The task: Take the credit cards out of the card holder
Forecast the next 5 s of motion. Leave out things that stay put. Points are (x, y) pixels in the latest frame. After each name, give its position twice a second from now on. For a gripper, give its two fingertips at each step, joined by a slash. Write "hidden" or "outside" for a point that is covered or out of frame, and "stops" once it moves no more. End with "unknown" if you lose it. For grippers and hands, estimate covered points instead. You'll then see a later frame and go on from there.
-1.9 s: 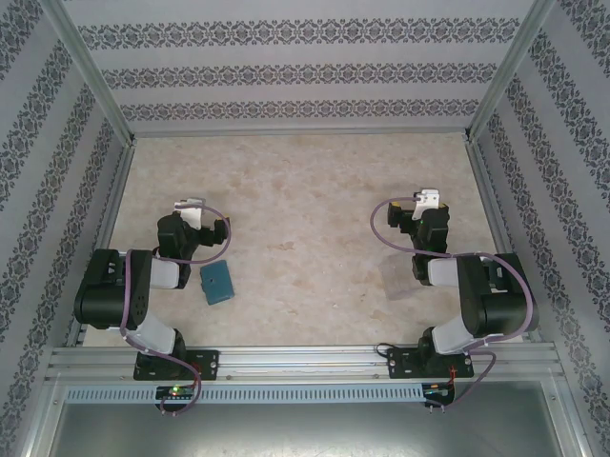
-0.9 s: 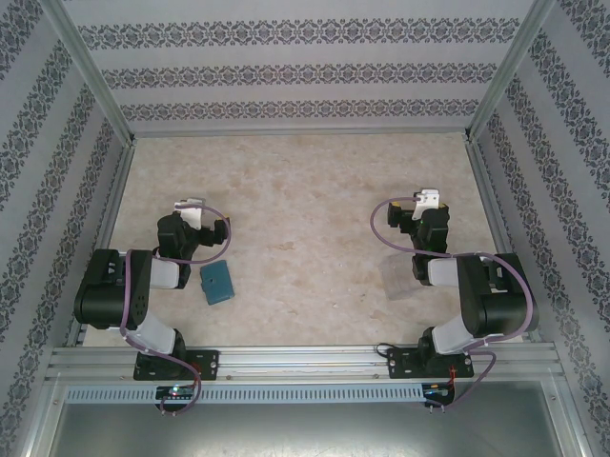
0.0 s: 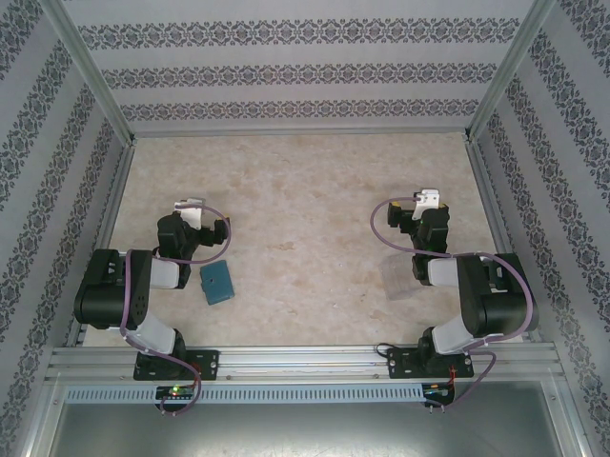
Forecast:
clear acrylic card stand: (401, 276) (401, 276) (401, 276) (401, 276) (401, 276) (401, 276) (401, 276) (401, 276) (398, 274) (387, 267) (351, 253)
robot's left gripper: (193, 211)/(224, 216) (193, 211)/(223, 217) (173, 204)/(206, 204) (164, 204)/(196, 194) (184, 232)/(211, 220) (190, 255)/(216, 243) (187, 247)/(215, 239) stops
robot's right gripper: (398, 202)/(431, 203) (397, 202)/(430, 204) (388, 189)/(423, 188) (370, 191)/(403, 193) (348, 216)/(379, 218) (369, 241)/(383, 242) (392, 259)/(400, 260) (398, 263)/(405, 264) (398, 263)/(401, 263) (388, 255)/(389, 255) (354, 244)/(354, 244)

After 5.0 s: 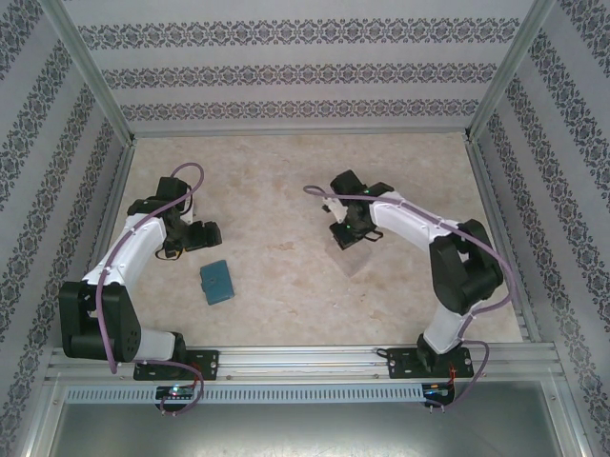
clear acrylic card stand: (348, 252) (328, 241) (309, 230) (301, 225) stops
teal card holder: (216, 282) (216, 282) (216, 282) (216, 282) (216, 282) (216, 282) (216, 282) (220, 282) (229, 282) (238, 283) (257, 283)
robot's left gripper: (186, 249)/(215, 243) (186, 250)/(215, 243) (185, 249)/(214, 243) (184, 250)/(213, 244) (184, 251)/(213, 245) (185, 252)/(213, 246) (191, 268)/(220, 260) (201, 282)/(231, 274) (205, 288)/(230, 281) (220, 285)/(242, 282) (251, 284)/(273, 284)
robot's right gripper: (343, 240)/(344, 240) (311, 231)/(312, 231) (298, 228)/(298, 227) (293, 223)/(293, 223) (292, 220)/(292, 217) (290, 216)/(291, 210) (292, 210)/(300, 200) (303, 228)/(321, 214) (305, 229)/(324, 217) (309, 233)/(329, 222) (321, 240)/(343, 233)

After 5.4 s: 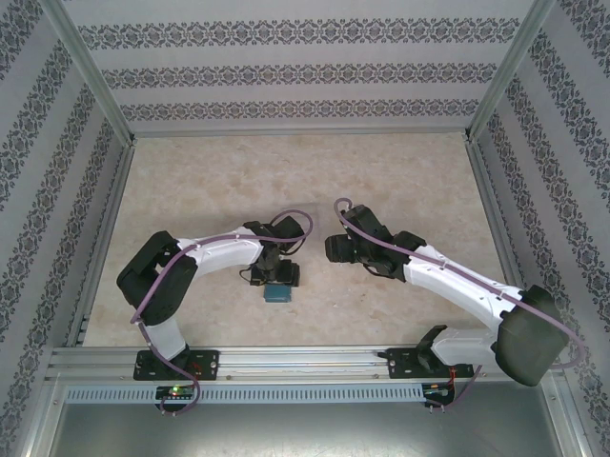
teal card holder: (278, 283) (278, 282) (277, 282) (277, 282) (277, 282) (280, 282) (289, 282) (295, 282) (298, 282) (301, 281) (303, 282)
robot's left gripper: (267, 283)/(291, 285) (267, 277)/(290, 279) (261, 277)/(290, 279) (266, 277)/(280, 278) (269, 280)/(278, 281) (275, 280)/(278, 280) (289, 278)/(289, 278) (290, 279)/(290, 279) (283, 275)/(283, 275) (278, 279)/(280, 279) (276, 283)/(281, 283)
robot's right gripper: (332, 246)/(354, 243) (332, 248)/(354, 248) (330, 247)/(351, 247) (330, 248)/(351, 248) (328, 250)/(349, 250) (320, 254)/(339, 256) (299, 264)/(314, 268) (300, 269)/(307, 271) (305, 268)/(308, 269) (307, 268)/(311, 269) (310, 270)/(315, 271)

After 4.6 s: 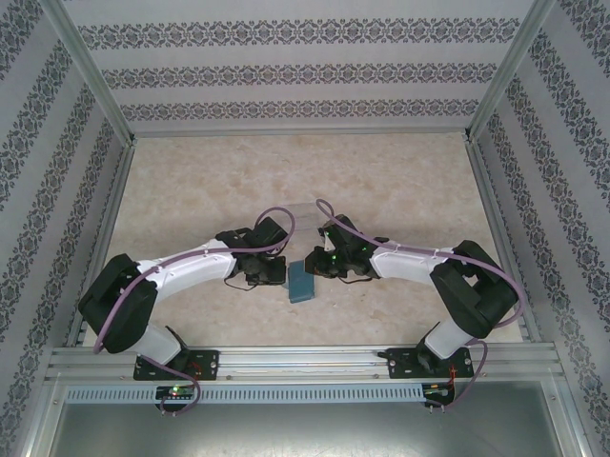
teal card holder: (301, 281) (304, 282) (309, 283) (309, 283) (310, 283) (311, 283) (314, 283) (316, 283) stops
robot's left gripper: (278, 279)/(281, 279) (276, 283)/(281, 283) (274, 288)/(275, 288) (274, 291)/(274, 291) (276, 290)/(276, 290) (277, 290)/(277, 290) (277, 290)/(277, 290) (276, 291)/(278, 290) (275, 282)/(290, 277) (283, 287)/(288, 286) (284, 284)/(284, 284)
robot's right gripper: (307, 268)/(311, 269) (310, 270)/(316, 271) (314, 270)/(332, 270) (307, 274)/(330, 272) (304, 274)/(333, 271) (297, 278)/(331, 274) (302, 280)/(335, 275) (307, 275)/(340, 270) (313, 273)/(339, 270) (315, 273)/(341, 270) (332, 274)/(358, 272)

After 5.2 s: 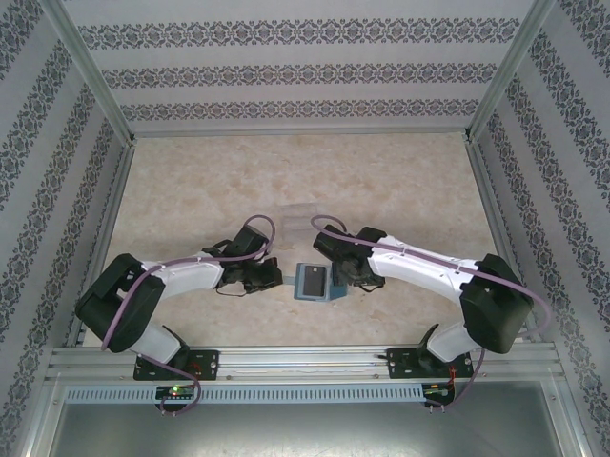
teal card holder: (320, 282) (317, 280) (308, 277) (302, 275) stops
black credit card: (314, 281) (308, 279) (298, 277) (293, 275) stops
robot's left gripper: (281, 282)/(281, 282) (275, 282)/(275, 282) (262, 281)/(262, 281) (254, 280)/(259, 278) (261, 264)/(268, 262) (270, 272)/(278, 270) (273, 271)/(284, 269) (274, 275)/(283, 273) stops
robot's right gripper: (346, 277)/(372, 276) (339, 278)/(366, 277) (327, 274)/(353, 273) (321, 273)/(346, 272) (322, 278)/(339, 278) (322, 278)/(337, 277) (321, 274)/(332, 273) (320, 271)/(332, 270) (307, 265)/(317, 265) (294, 270)/(301, 271) (293, 271)/(300, 272)

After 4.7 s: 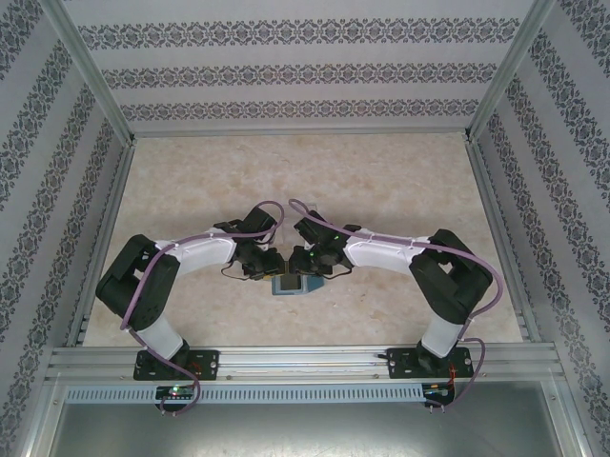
black credit card: (291, 275) (293, 275) (295, 275) (297, 275) (298, 275) (298, 274) (298, 274) (301, 274) (309, 275) stops
robot's right gripper: (293, 270)/(300, 271) (293, 271)/(300, 272) (299, 271)/(307, 272) (303, 266)/(311, 268) (304, 271)/(311, 272) (301, 269)/(306, 271) (300, 270)/(303, 271) (305, 268)/(307, 269) (315, 270)/(317, 271) (316, 270)/(319, 271) (311, 273)/(316, 274)

